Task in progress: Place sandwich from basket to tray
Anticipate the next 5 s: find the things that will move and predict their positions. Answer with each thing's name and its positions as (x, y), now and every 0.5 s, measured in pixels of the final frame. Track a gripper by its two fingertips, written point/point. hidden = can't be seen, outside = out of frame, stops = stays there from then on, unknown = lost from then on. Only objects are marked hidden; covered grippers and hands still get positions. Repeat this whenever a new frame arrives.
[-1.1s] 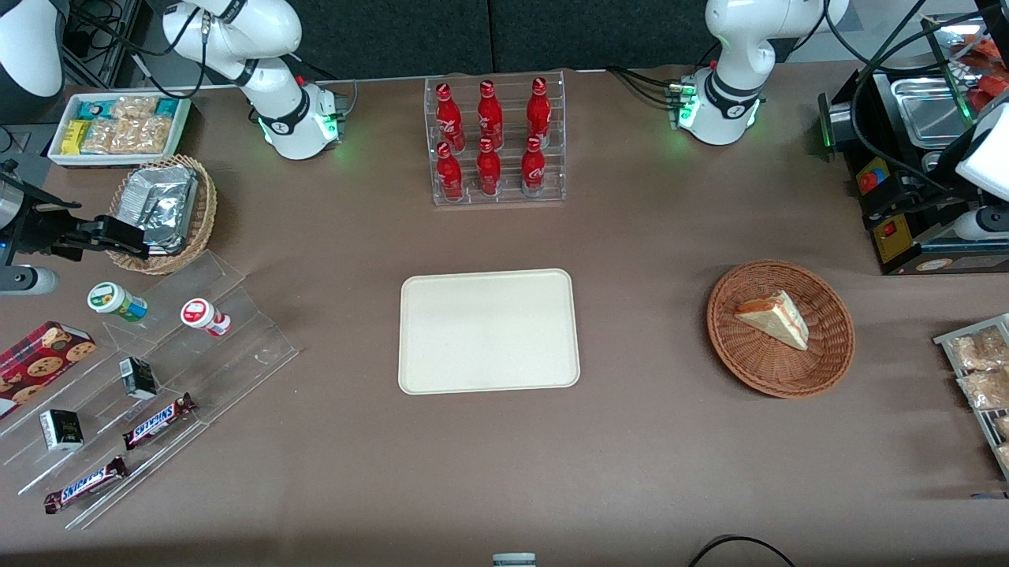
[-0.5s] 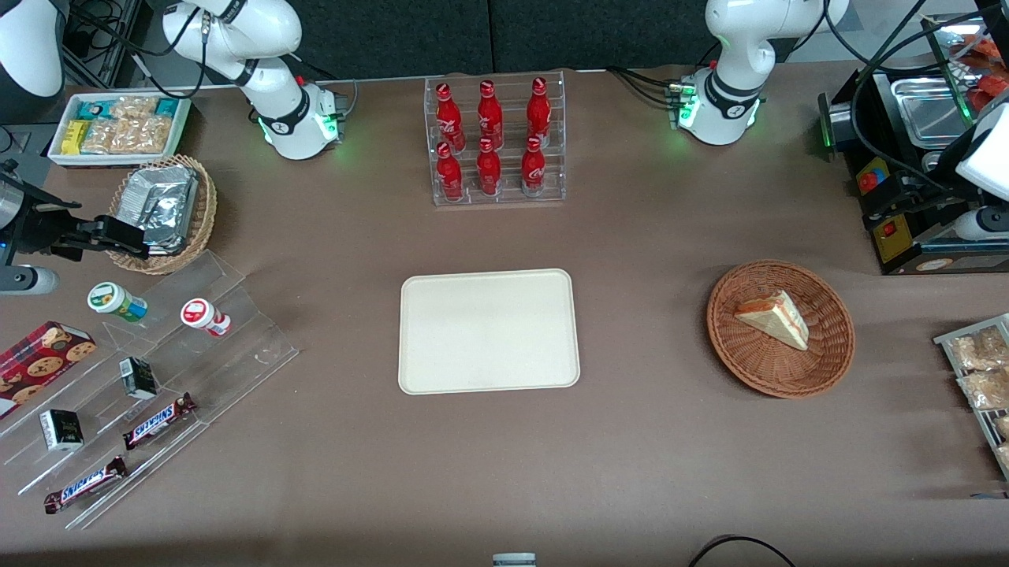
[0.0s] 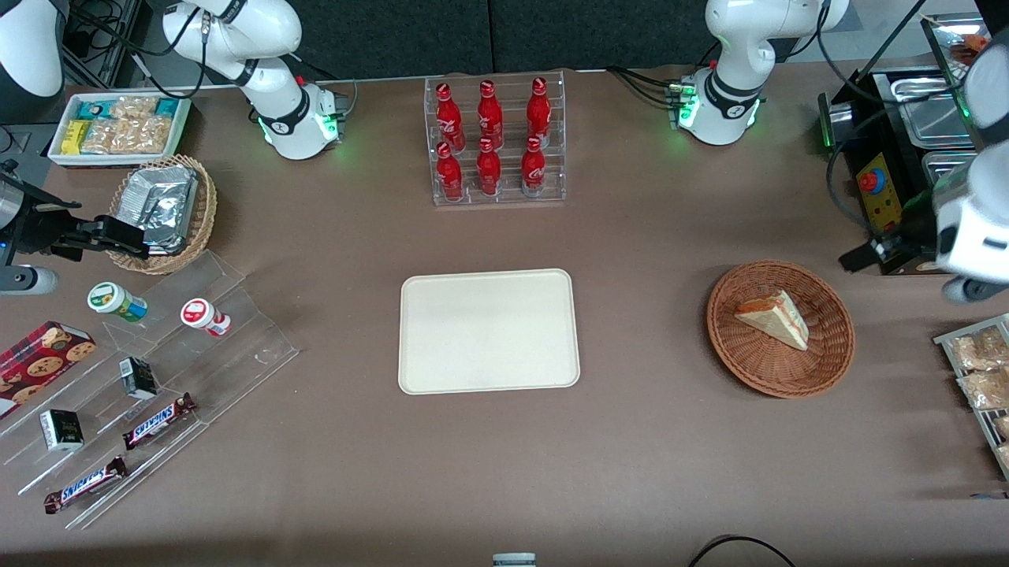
triangular sandwich: (774, 318) (774, 318) (774, 318) (774, 318) (774, 318) (772, 317) (747, 309) (642, 296) (565, 308) (510, 321) (497, 334)
gripper: (846, 264)/(896, 237) (799, 313)/(831, 279) (789, 317)/(814, 282) (779, 327)/(801, 293) (766, 329)/(787, 296) (771, 324)/(781, 310) (751, 306)/(758, 299) (630, 278)/(638, 275) (543, 277)/(551, 276) (501, 309)/(509, 309) (497, 325)/(504, 326)

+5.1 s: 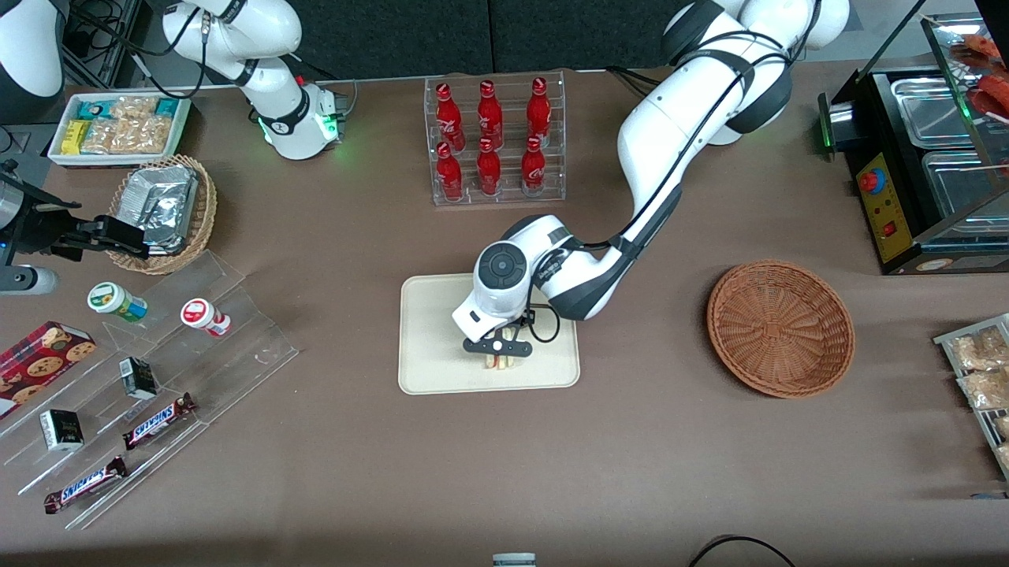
gripper: (497, 326)/(504, 326) (486, 327)/(511, 328) (517, 315)/(564, 313) (604, 307)/(653, 307) (702, 294)/(753, 295) (797, 260)/(853, 258) (834, 234)/(895, 232) (850, 228)/(913, 227) (860, 213)/(926, 212) stops

